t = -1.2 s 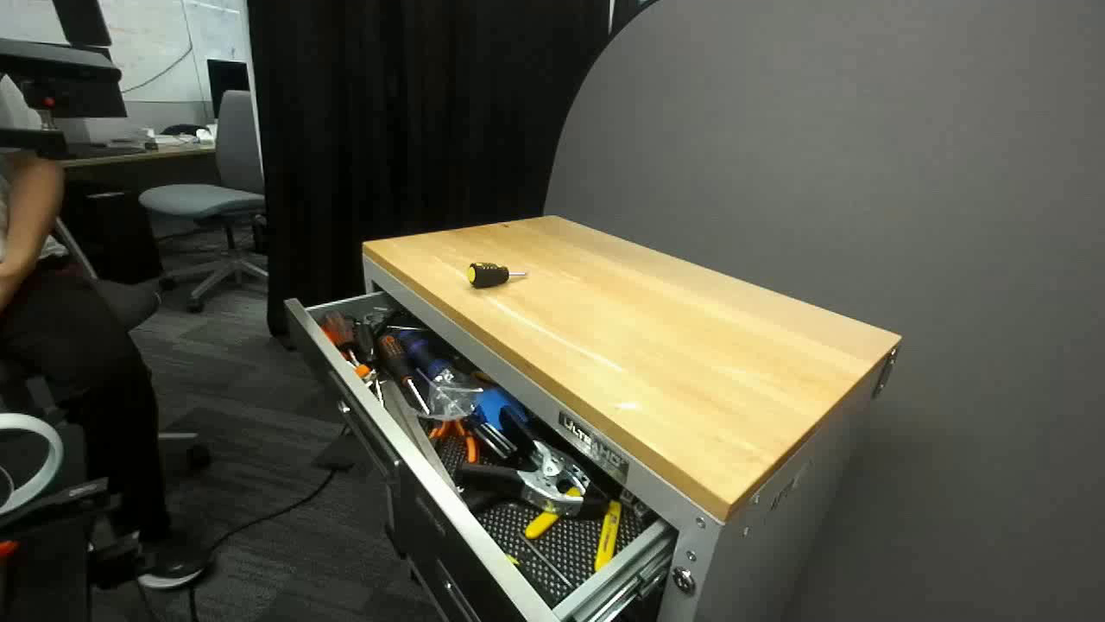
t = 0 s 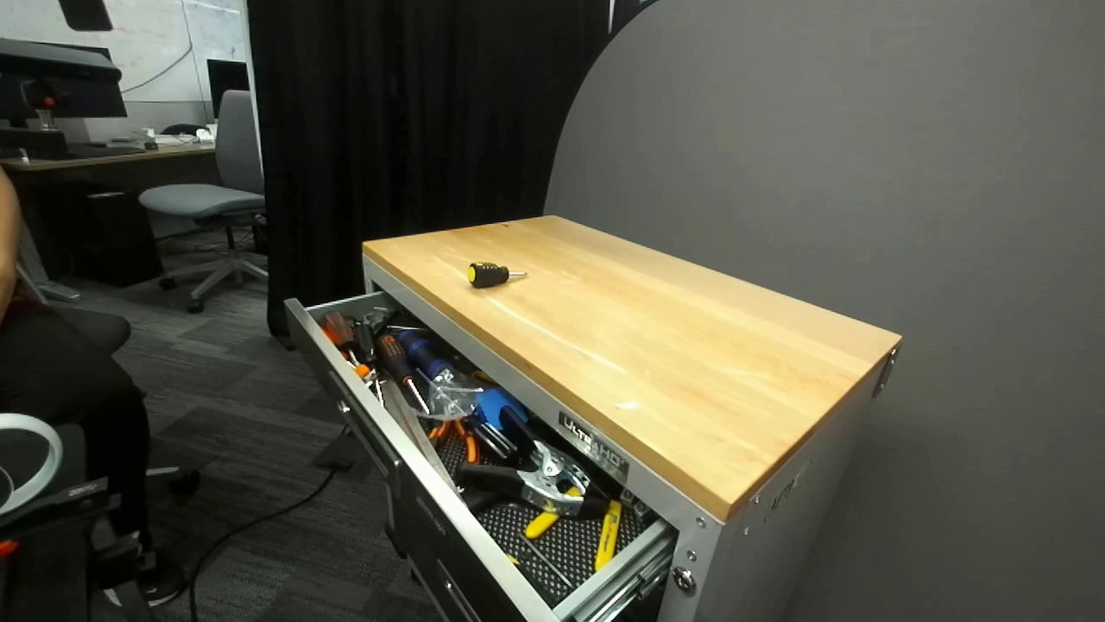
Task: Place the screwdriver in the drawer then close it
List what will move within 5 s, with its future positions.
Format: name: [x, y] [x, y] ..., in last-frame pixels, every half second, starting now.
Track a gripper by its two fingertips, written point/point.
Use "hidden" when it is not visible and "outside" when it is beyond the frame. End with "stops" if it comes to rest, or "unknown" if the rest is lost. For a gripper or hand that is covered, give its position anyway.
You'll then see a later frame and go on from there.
stubby black and yellow screwdriver: [494, 275] [494, 275] [494, 275] [494, 275] [494, 275] [494, 275] [494, 275] [494, 275] [498, 275] [504, 275] [522, 284]
gripper: outside/[94, 26] [172, 163]/[185, 162] [293, 265]/[284, 243] [376, 247]/[359, 227] [436, 239]/[413, 225] [450, 235]/[426, 222] [497, 234]/[464, 225] [518, 252]/[481, 244] [495, 278]/[471, 269] [508, 284]/[496, 279] [530, 290]/[517, 286]

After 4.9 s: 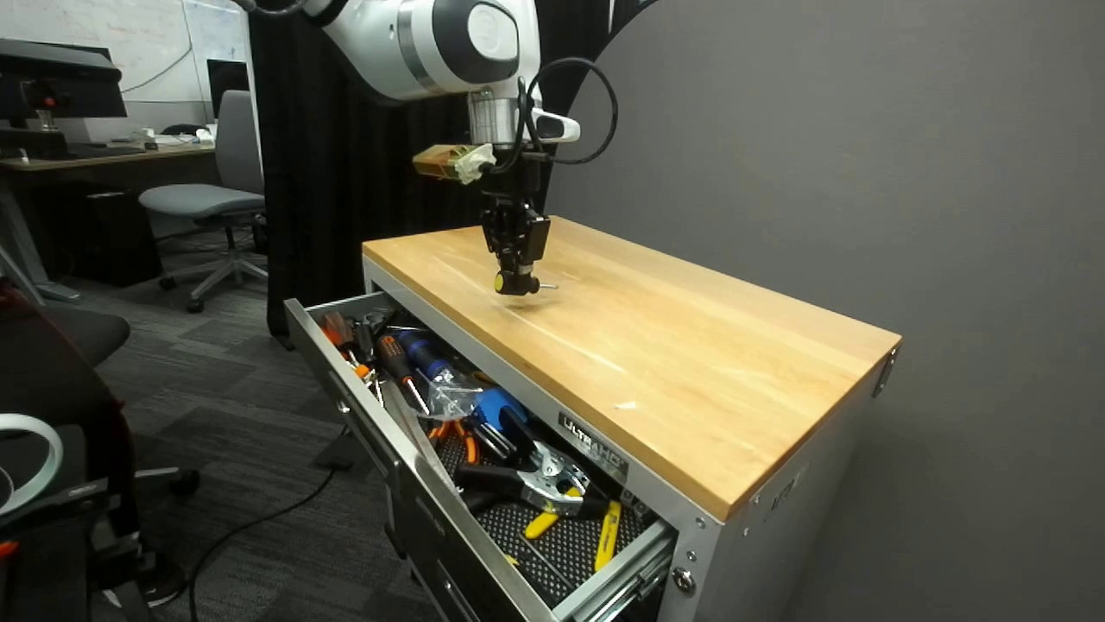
stubby black and yellow screwdriver: [521, 285] [523, 275] [466, 311] [409, 350] [403, 393] [402, 399] [402, 399] [402, 399] hidden hidden hidden
wide metal tool drawer with black front: [470, 453] [470, 453] [470, 453] [470, 453] [470, 453] [470, 453] [470, 453] [471, 452] [489, 445] [508, 437] [521, 432]
gripper: [525, 292]/[513, 288] [531, 280]/[518, 278] [465, 323]/[459, 320] [403, 350]/[402, 344] [375, 355]/[376, 341] [327, 397]/[318, 382] [279, 430]/[275, 423] [308, 435]/[308, 435] [361, 419]/[361, 418] [417, 393]/[417, 392] [438, 391]/[434, 386]

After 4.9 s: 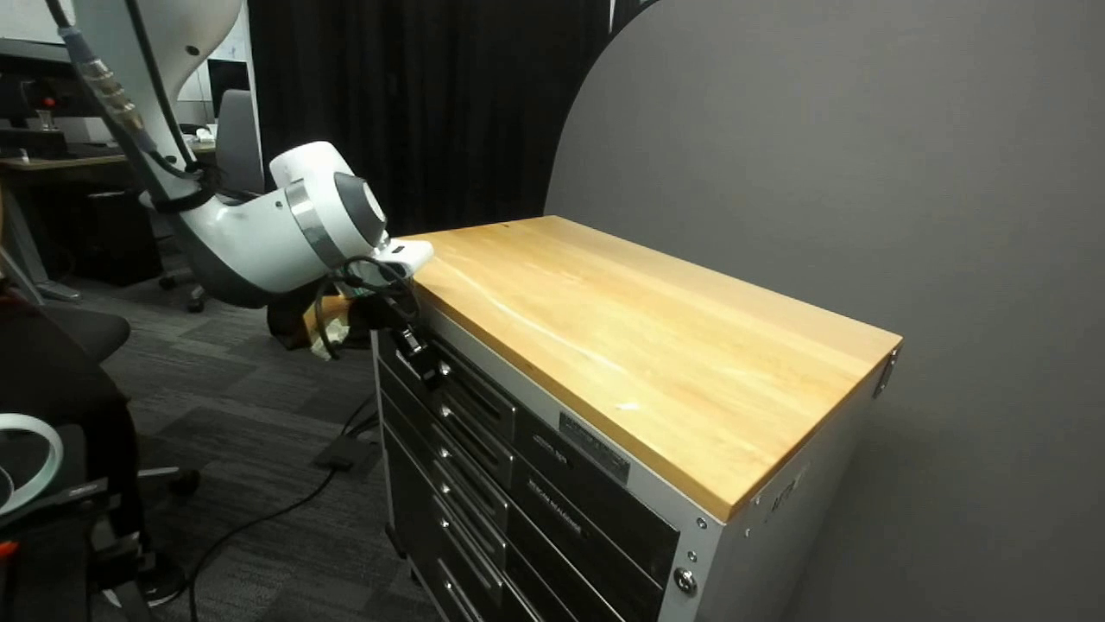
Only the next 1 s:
gripper: [436, 387]/[434, 386] [437, 372]/[426, 359] [399, 260]/[376, 237]

